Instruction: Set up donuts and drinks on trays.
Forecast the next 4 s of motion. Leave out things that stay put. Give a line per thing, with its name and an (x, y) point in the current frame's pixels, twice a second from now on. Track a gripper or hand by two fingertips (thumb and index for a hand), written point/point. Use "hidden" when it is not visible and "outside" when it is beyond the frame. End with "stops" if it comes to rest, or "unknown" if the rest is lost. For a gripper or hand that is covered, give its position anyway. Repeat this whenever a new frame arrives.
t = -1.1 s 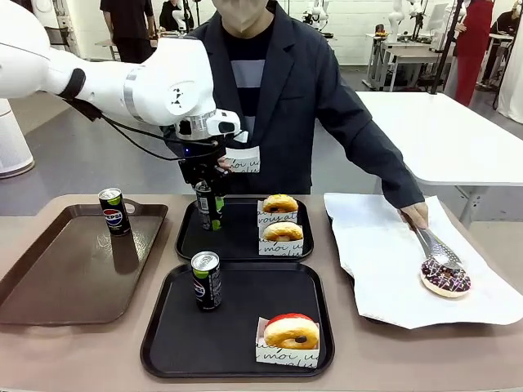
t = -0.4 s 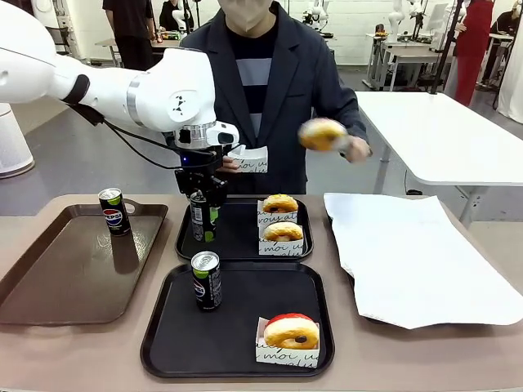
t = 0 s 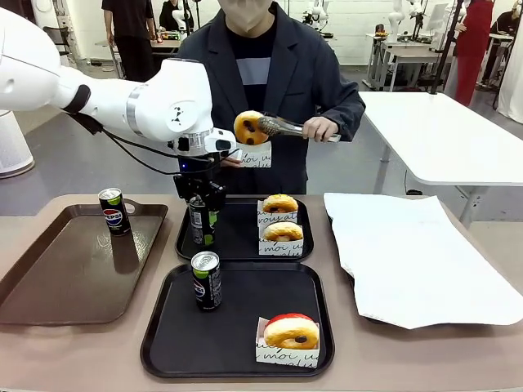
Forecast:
chocolate frosted donut: (252, 128) (252, 136) (253, 145) (257, 146) (287, 229) (283, 267) (281, 282) stops
printed paper donut holder: (253, 155) (253, 156) (254, 155) (260, 159) (291, 245) (286, 278) (284, 291) stops
metal tongs: (297, 130) (296, 133) (297, 136) (325, 126) (341, 132) (342, 134) (330, 135) (312, 132) (305, 132)
hand on the left: (236, 153)/(243, 162) (237, 151)/(242, 161) (237, 148)/(242, 158) (240, 152)/(245, 165) (266, 224)/(266, 247) (263, 220)/(260, 242) (228, 199)/(224, 212) outside outside
hand on the right: (305, 127)/(305, 137) (304, 129)/(303, 140) (309, 133)/(306, 145) (316, 139)/(314, 147) (326, 144)/(326, 151) (326, 145)/(328, 153) (315, 147)/(316, 155) (299, 146)/(299, 155) (292, 145)/(293, 155)
robot's left gripper: (212, 222)/(196, 215) (215, 222)/(194, 213) (199, 206)/(172, 195) (173, 209)/(143, 200) (143, 213)/(111, 207) (144, 214)/(112, 207) (144, 211)/(113, 208) (56, 174)/(42, 197) (28, 199)/(23, 226)

